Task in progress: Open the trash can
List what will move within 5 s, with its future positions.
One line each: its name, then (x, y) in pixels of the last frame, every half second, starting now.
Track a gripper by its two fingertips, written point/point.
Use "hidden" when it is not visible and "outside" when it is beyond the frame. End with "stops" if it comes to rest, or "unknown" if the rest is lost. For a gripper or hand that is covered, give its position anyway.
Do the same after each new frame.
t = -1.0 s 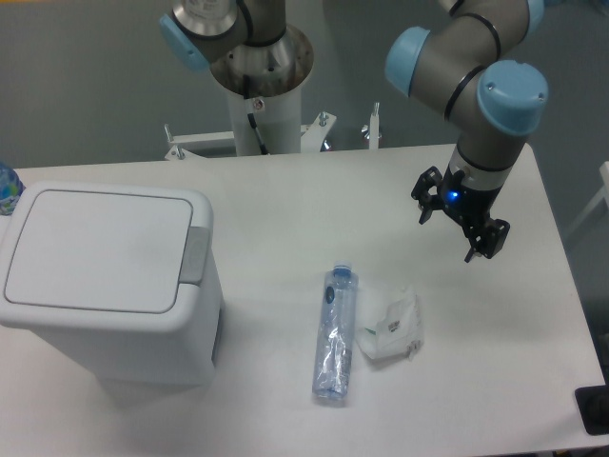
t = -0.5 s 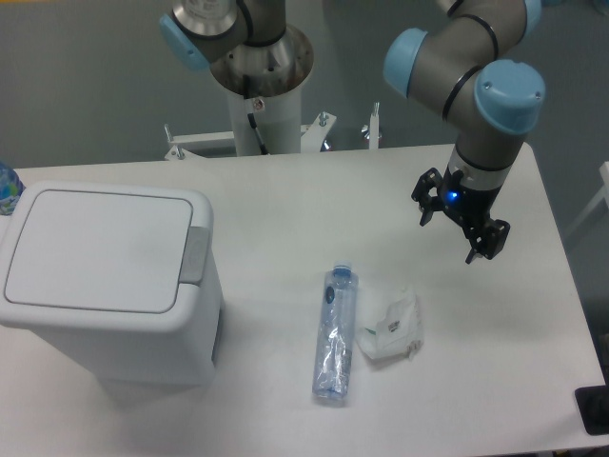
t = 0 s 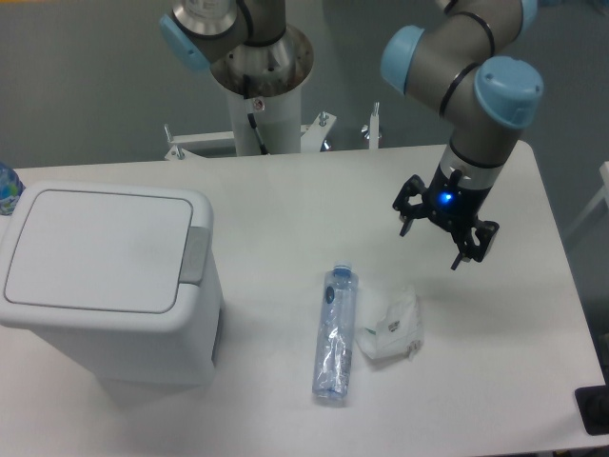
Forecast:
white trash can lid: (98, 250) (98, 250) (98, 250) (98, 250) (98, 250) (92, 247) (64, 231) (37, 215) (22, 214) (17, 215) (17, 215)
gripper: (447, 275)/(399, 244) (429, 288)/(372, 267) (398, 298)/(337, 285) (342, 292)/(274, 270) (258, 295)/(190, 267) (258, 297)/(191, 270) (263, 298)/(196, 272) (263, 299)/(197, 274) (264, 298)/(196, 272) (355, 317)/(287, 295) (477, 308)/(413, 291)

